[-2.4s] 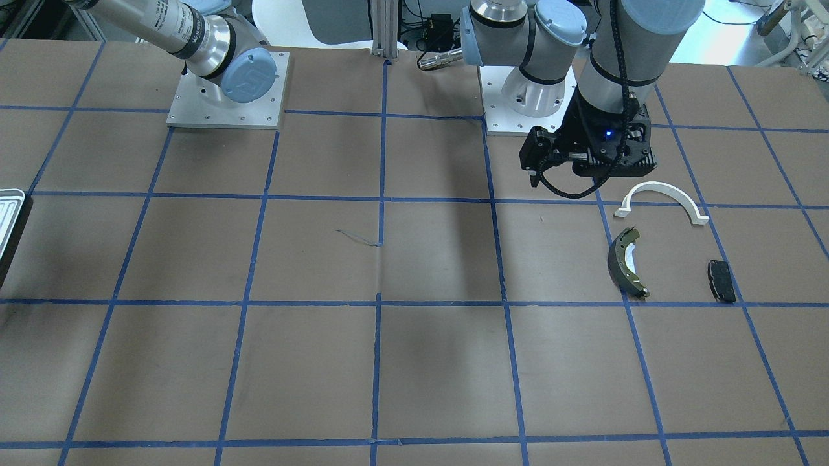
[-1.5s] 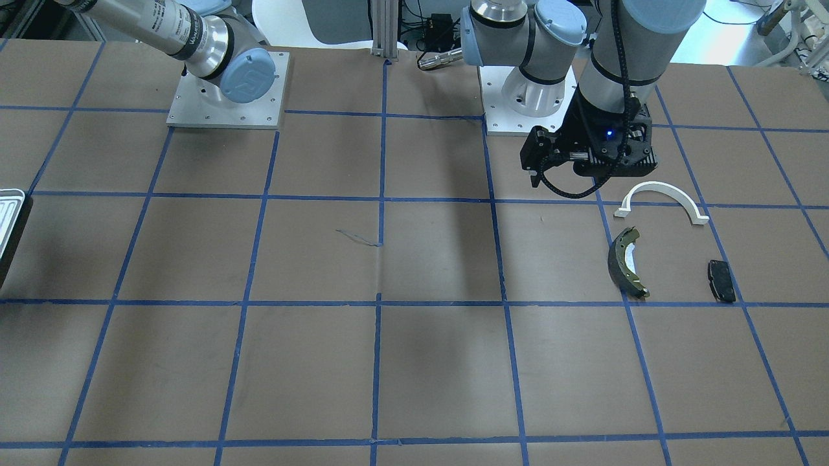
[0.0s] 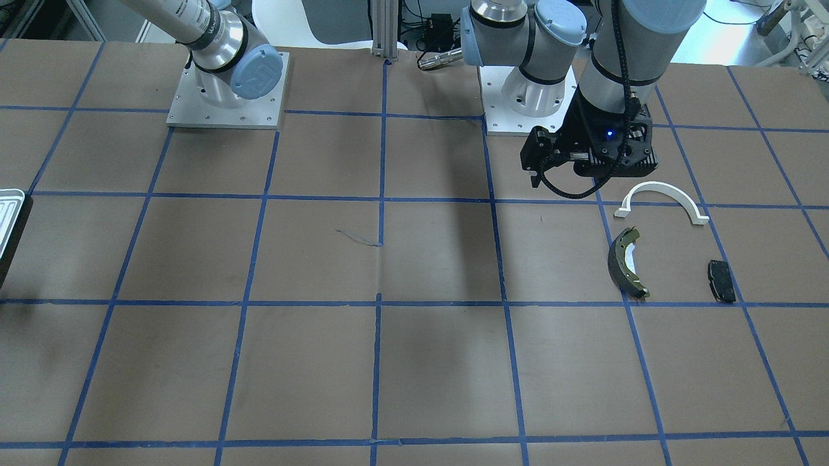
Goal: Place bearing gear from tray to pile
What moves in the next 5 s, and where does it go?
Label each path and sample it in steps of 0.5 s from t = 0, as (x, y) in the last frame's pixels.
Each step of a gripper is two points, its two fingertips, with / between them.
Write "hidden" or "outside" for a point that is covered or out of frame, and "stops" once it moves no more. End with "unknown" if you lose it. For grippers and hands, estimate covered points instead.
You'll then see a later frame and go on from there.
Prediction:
robot's left gripper: (594, 185)/(536, 185) (594, 185)/(537, 185) (594, 185)/(537, 185) (595, 185)/(537, 185) (601, 186)/(543, 186) (600, 195)/(542, 194) (561, 214)/(505, 212) (498, 235)/(447, 233) (465, 255)/(417, 255) (452, 264)/(407, 264) (448, 267)/(406, 267)
robot's right gripper: outside (14, 289)/outside (172, 311)/(158, 317) (345, 280)/(332, 283) (414, 251)/(401, 254) (410, 259)/(365, 268) (257, 277)/(202, 293) (79, 257)/(18, 284) outside outside outside

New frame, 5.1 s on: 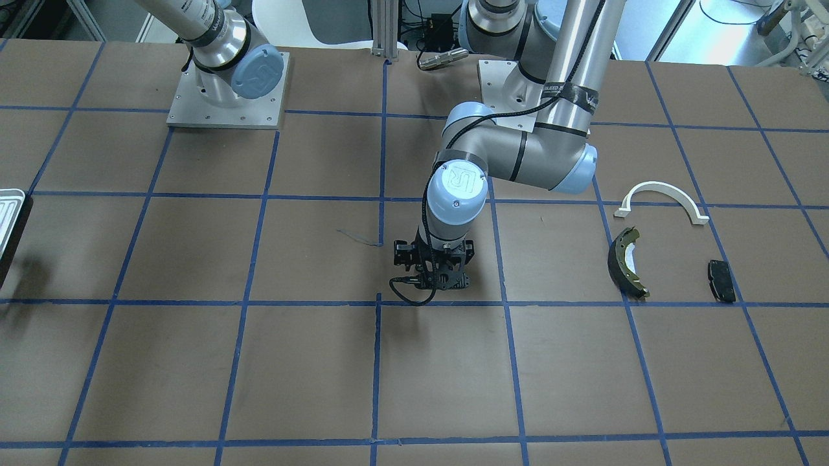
robot's left gripper: (446, 268)/(407, 268) (440, 270)/(411, 270) (435, 269)/(418, 269) (434, 270)/(423, 270) (479, 285)/(467, 286) (608, 290)/(595, 291) (698, 274)/(686, 274) (693, 271)/(682, 270) (670, 267)/(660, 266) (660, 263)/(651, 262) (668, 264)/(647, 263)
robot's right gripper: outside outside outside outside outside (26, 267)/(14, 277) (163, 299)/(151, 307) (320, 274)/(308, 279) (408, 247)/(397, 249) (438, 247)/(413, 253) (422, 266)/(371, 276)

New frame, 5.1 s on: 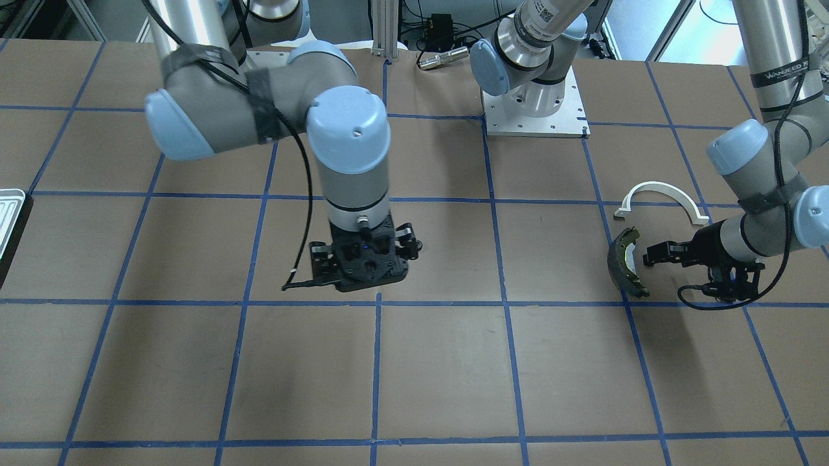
robot's left gripper: (677, 265)/(646, 264) (677, 284)/(631, 279) (599, 286)/(546, 274) (504, 266)/(454, 260) (453, 254)/(407, 249) (438, 250)/(402, 247) (436, 250)/(403, 247) (434, 250)/(404, 247) (434, 250)/(405, 247) (429, 248)/(409, 247) (428, 251)/(417, 250)
robot's right gripper: (394, 270)/(339, 281) (258, 244)/(190, 254) (244, 166)/(176, 174) (239, 169)/(170, 174) (230, 166)/(161, 167) (225, 166)/(156, 167) (226, 165)/(157, 166) stops

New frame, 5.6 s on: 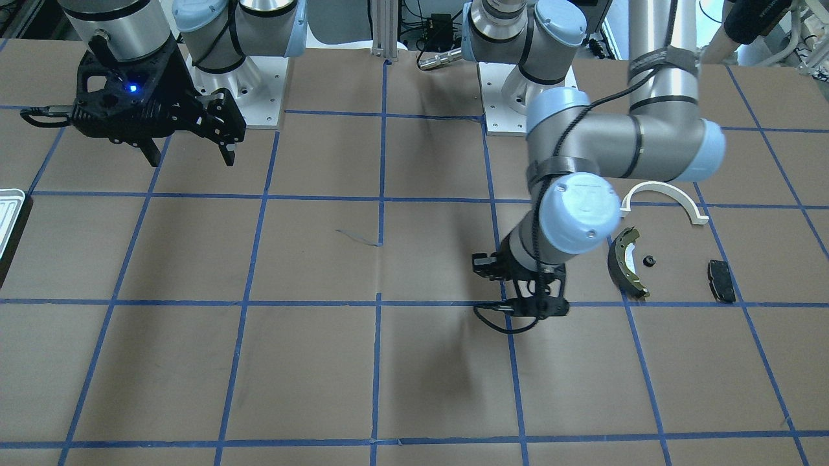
small black bearing gear: hidden hidden (688, 259) (676, 253) (669, 252) (665, 253) stops
robot's left gripper: (507, 277)/(495, 277) (638, 279)/(626, 278) (701, 263)/(690, 262) (685, 256)/(675, 255) (676, 255)/(667, 255) (672, 256)/(662, 256) (670, 257)/(659, 256) (678, 258)/(657, 257) (708, 259)/(671, 258) (727, 253)/(671, 250) (657, 225)/(592, 219)

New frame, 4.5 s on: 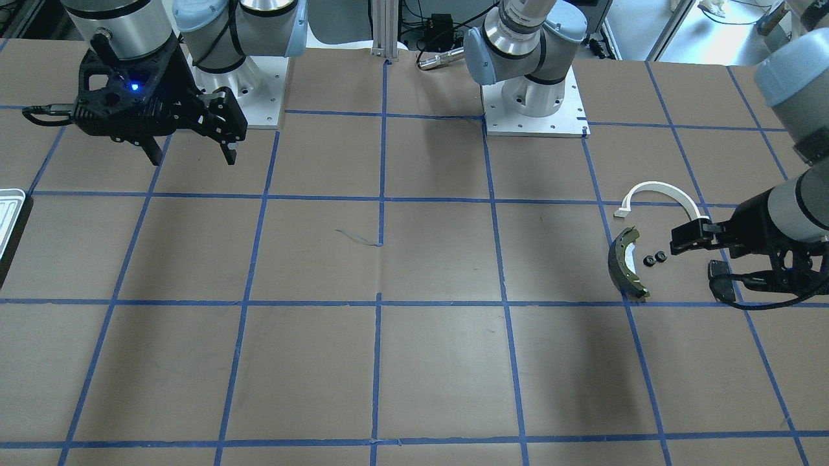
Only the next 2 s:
robot's left gripper: (728, 254)/(673, 251) (663, 226)/(598, 221) (587, 206)/(524, 194) (593, 194)/(531, 183) (611, 193)/(549, 185)

